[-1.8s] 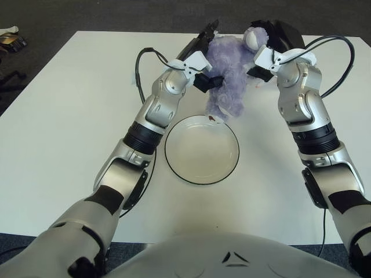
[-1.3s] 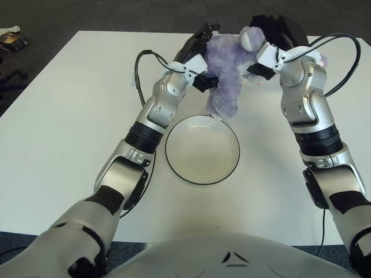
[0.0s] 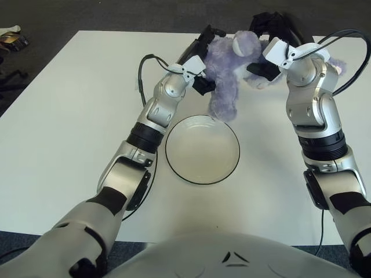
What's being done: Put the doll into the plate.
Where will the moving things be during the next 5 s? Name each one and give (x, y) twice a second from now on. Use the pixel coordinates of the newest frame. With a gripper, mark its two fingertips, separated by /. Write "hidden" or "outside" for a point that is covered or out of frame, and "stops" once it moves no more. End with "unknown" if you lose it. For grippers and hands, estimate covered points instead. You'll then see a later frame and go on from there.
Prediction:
purple plush rabbit doll: (252, 69) (254, 68) (255, 69) (255, 70) (255, 71) (254, 73) (254, 74) (252, 73) (251, 71) (249, 68) (242, 66)
left gripper: (217, 83)/(225, 34) (220, 82)/(227, 33) (223, 81)/(225, 36) (224, 80)/(224, 40) (223, 80)/(222, 44) (221, 80)/(220, 49) (217, 82)/(221, 54) (214, 83)/(220, 58) (211, 81)/(219, 61) (208, 78)/(217, 63) (201, 70)/(215, 66)
right gripper: (247, 67)/(250, 30) (249, 65)/(253, 29) (250, 62)/(254, 28) (252, 62)/(255, 28) (252, 63)/(255, 31) (253, 63)/(256, 34) (259, 57)/(259, 42) (266, 48)/(267, 41) (274, 41)/(278, 35) (281, 41)/(285, 31) (285, 49)/(288, 27)

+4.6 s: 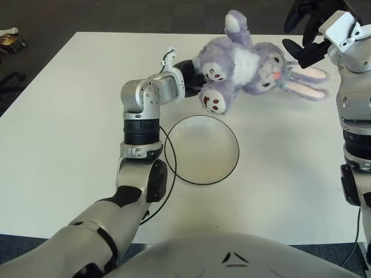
purple plush rabbit doll: (249, 67) (241, 66) (238, 63) (238, 63) (237, 66) (236, 68) stops
left gripper: (208, 77)/(217, 64) (199, 68)/(214, 66) (197, 56)/(213, 67) (196, 48)/(211, 66) (191, 45)/(208, 64) (186, 42)/(205, 62) (203, 41)/(213, 66) (210, 44)/(216, 69) (207, 48)/(213, 65) (206, 52)/(215, 62) (208, 59)/(217, 64)
right gripper: (283, 41)/(286, 31) (285, 51)/(288, 26) (286, 60)/(278, 24) (284, 68)/(270, 29) (281, 76)/(270, 37) (278, 85)/(270, 45) (276, 87)/(269, 48) (272, 85)/(266, 47) (264, 80)/(259, 44) (256, 75)/(252, 40) (248, 73)/(245, 41)

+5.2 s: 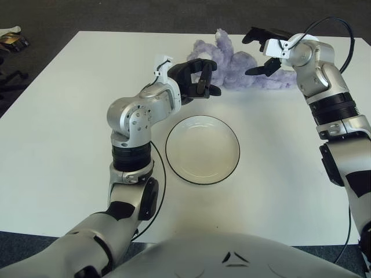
purple plush rabbit doll: (235, 68) (235, 68) (235, 68) (235, 68) (235, 68) (235, 68) (235, 68) (234, 68) (232, 69) (227, 70) (225, 71)
left gripper: (209, 63)/(216, 66) (208, 62)/(210, 57) (205, 63)/(205, 50) (201, 70)/(200, 53) (200, 72)/(196, 54) (203, 72)/(197, 53) (204, 71)/(198, 53) (205, 73)/(199, 55) (204, 74)/(198, 57) (203, 72)/(196, 57) (199, 72)/(194, 57)
right gripper: (245, 73)/(242, 42) (243, 72)/(242, 42) (243, 72)/(242, 42) (242, 72)/(240, 41) (244, 74)/(241, 45) (244, 75)/(244, 47) (245, 75)/(245, 47) (243, 78)/(244, 50) (239, 81)/(240, 51) (234, 87)/(235, 54) (231, 88)/(233, 56)

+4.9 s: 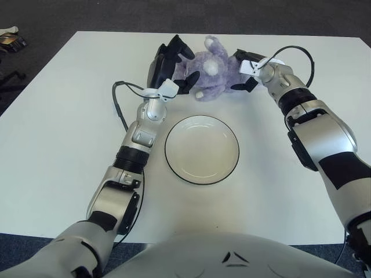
purple plush rabbit doll: (225, 71) (225, 72) (228, 72) (229, 73) (229, 71) (225, 64) (222, 59) (219, 61) (216, 65) (213, 74) (211, 83)
left gripper: (199, 72)/(194, 57) (198, 72)/(193, 58) (196, 72)/(192, 58) (195, 71)/(191, 58) (194, 73)/(190, 59) (192, 73)/(187, 60) (188, 73)/(182, 60) (178, 70)/(171, 57) (163, 63)/(154, 50) (144, 47)/(133, 41) (138, 47)/(128, 42)
right gripper: (231, 87)/(233, 56) (231, 88)/(234, 58) (235, 87)/(239, 59) (239, 87)/(242, 59) (240, 85)/(245, 57) (238, 79)/(245, 49) (236, 76)/(244, 43) (235, 79)/(242, 43) (235, 81)/(241, 43) (235, 89)/(239, 50) (235, 98)/(238, 59)

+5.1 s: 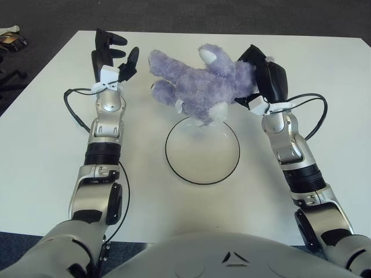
purple plush rabbit doll: (211, 85) (210, 97) (208, 112) (206, 124) (206, 131) (206, 134) (206, 135) (206, 131) (210, 131) (214, 129) (216, 128)
left gripper: (137, 47)/(127, 42) (136, 45)/(126, 40) (135, 44)/(127, 39) (138, 45)/(128, 39) (141, 46)/(131, 39) (144, 47)/(134, 40) (149, 48)/(137, 39) (151, 48)/(138, 39) (152, 49)/(139, 40) (151, 50)/(140, 41) (152, 52)/(141, 43)
right gripper: (235, 100)/(238, 61) (235, 110)/(236, 72) (236, 123)/(234, 85) (237, 131)/(233, 94) (238, 136)/(232, 98) (238, 138)/(231, 100) (239, 140)/(230, 103) (237, 141)/(232, 100) (243, 140)/(235, 98) (250, 139)/(242, 98) (256, 139)/(248, 98)

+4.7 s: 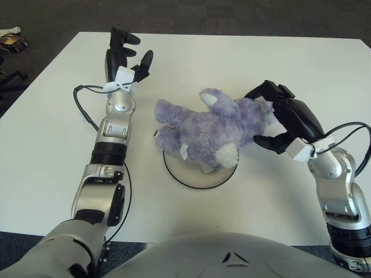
left gripper: (151, 50)/(140, 42) (153, 52)/(142, 44) (154, 54)/(143, 45) (154, 54)/(143, 46) (155, 56)/(145, 48) (157, 58)/(148, 51) (159, 61)/(151, 54) (161, 66)/(155, 59) (164, 73)/(161, 68) (166, 84)/(163, 79) (164, 85)/(163, 78)
right gripper: (253, 138)/(245, 97) (258, 139)/(250, 98) (260, 142)/(251, 98) (262, 142)/(255, 88) (266, 133)/(265, 80) (272, 121)/(276, 75) (277, 109)/(287, 71) (281, 98)/(292, 73) (285, 92)/(293, 81) (291, 99)/(295, 94) (296, 101)/(299, 95)

